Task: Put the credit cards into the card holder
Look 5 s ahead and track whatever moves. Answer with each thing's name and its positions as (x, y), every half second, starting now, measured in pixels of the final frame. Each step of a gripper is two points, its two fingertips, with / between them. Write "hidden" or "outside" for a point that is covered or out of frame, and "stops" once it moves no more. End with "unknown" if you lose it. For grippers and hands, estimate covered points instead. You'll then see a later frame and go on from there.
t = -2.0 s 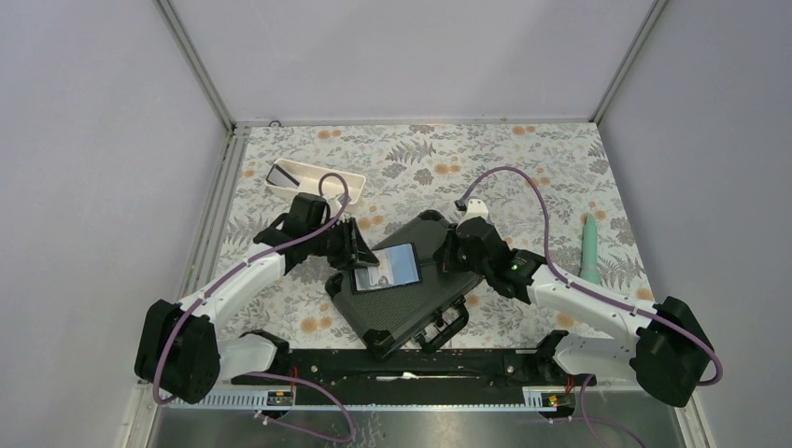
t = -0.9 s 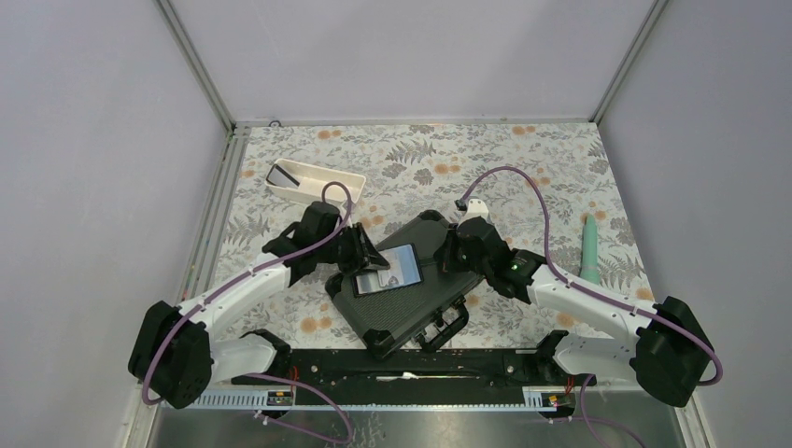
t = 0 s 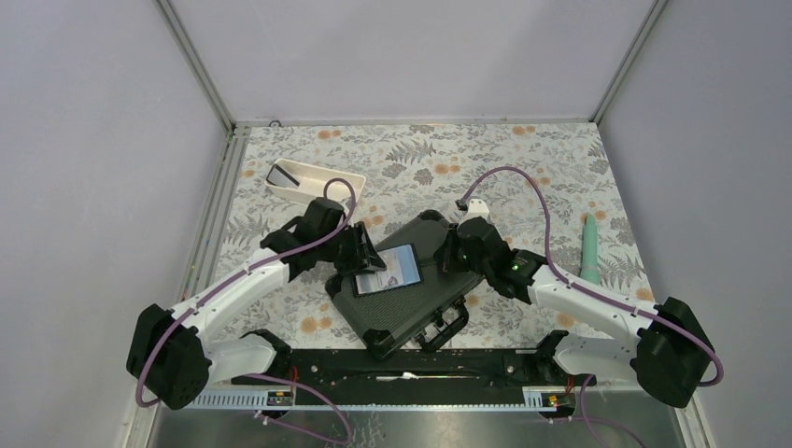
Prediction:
silver printed credit card: (387, 270) (391, 268) (395, 266) (402, 264) stops
grey credit card with black stripe: (283, 176) (283, 176) (283, 176) (283, 176) hidden (283, 176) (283, 176) (280, 176) (276, 176) (272, 174) (265, 169)
robot's left gripper: (376, 270)/(385, 266) (384, 271)/(392, 268) (387, 270)/(396, 267) (359, 249)/(384, 242) (277, 196)/(308, 185) (249, 168)/(280, 163) (253, 174)/(283, 171) (254, 175)/(276, 174) (259, 175)/(269, 174) (258, 167)/(262, 166) (261, 157)/(262, 156)
robot's right gripper: (437, 254)/(437, 254) (437, 254)/(437, 254) (437, 254)/(437, 254) (440, 252)/(444, 252) (438, 247)/(457, 245) (438, 246)/(460, 242) (434, 251)/(455, 247) stops

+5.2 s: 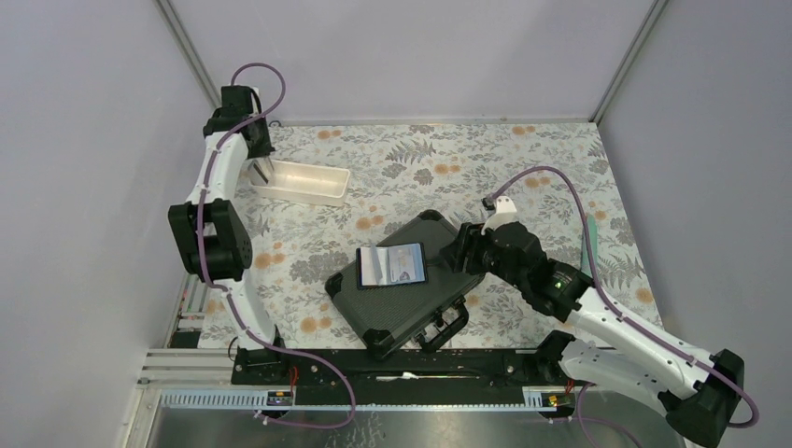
grey credit card with black stripe: (262, 167) (317, 185) (390, 248) (402, 283) (415, 272) (429, 255) (425, 253) (427, 251) (429, 251) stops
robot's left gripper: (264, 154)/(265, 154) (308, 142)/(309, 142) (390, 254)/(391, 254) (397, 267)/(397, 267) (397, 253)/(407, 263) (392, 257)/(414, 259) (387, 258)/(400, 258) (390, 259)/(397, 259) stops
robot's right gripper: (441, 250)/(459, 248) (428, 258)/(448, 248) (416, 274)/(425, 259) (410, 289)/(411, 284) (412, 271)/(412, 271) (431, 260)/(431, 260) stops

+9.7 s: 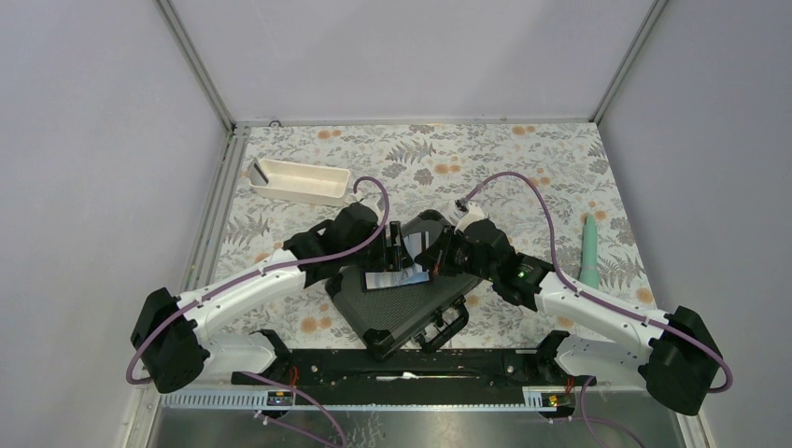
grey credit card with black stripe: (418, 251) (418, 251) (411, 251) (395, 254) (396, 254) (401, 252) (406, 250) (404, 253) (401, 257) (397, 261) (396, 265)
robot's left gripper: (390, 264)/(413, 263) (390, 266)/(416, 265) (375, 260)/(406, 261) (351, 257)/(383, 253) (347, 267)/(373, 261) (353, 263)/(374, 257) (349, 262)/(369, 258) (351, 261)/(366, 258) (353, 261)/(365, 258) stops
robot's right gripper: (416, 258)/(416, 258) (416, 258)/(416, 258) (410, 258)/(410, 258) (391, 260)/(391, 260) (385, 268)/(385, 268) (389, 259)/(389, 259) (405, 253)/(405, 253) (399, 262)/(399, 262) (392, 263)/(392, 263) (394, 266)/(394, 266) (392, 271)/(392, 271)

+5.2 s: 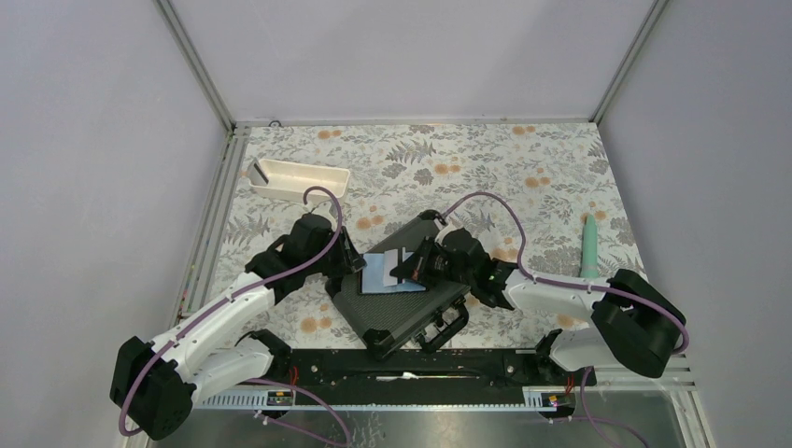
black card holder with blue sleeves: (394, 272) (394, 273) (391, 276) (389, 280) (389, 282) (389, 282) (388, 282) (387, 282) stops
grey credit card with black stripe: (395, 267) (401, 267) (396, 271) (394, 275) (394, 280) (395, 281) (395, 283) (395, 283) (393, 283) (390, 283) (384, 282)
robot's right gripper: (391, 272)/(391, 272) (397, 273)/(397, 273) (391, 277)/(391, 277) (387, 281)/(387, 281) (389, 286)/(389, 286) (389, 287)/(389, 287) (390, 289)/(390, 289) (388, 288)/(388, 288) (388, 286)/(388, 286) (383, 288)/(383, 288) (380, 287)/(380, 287)

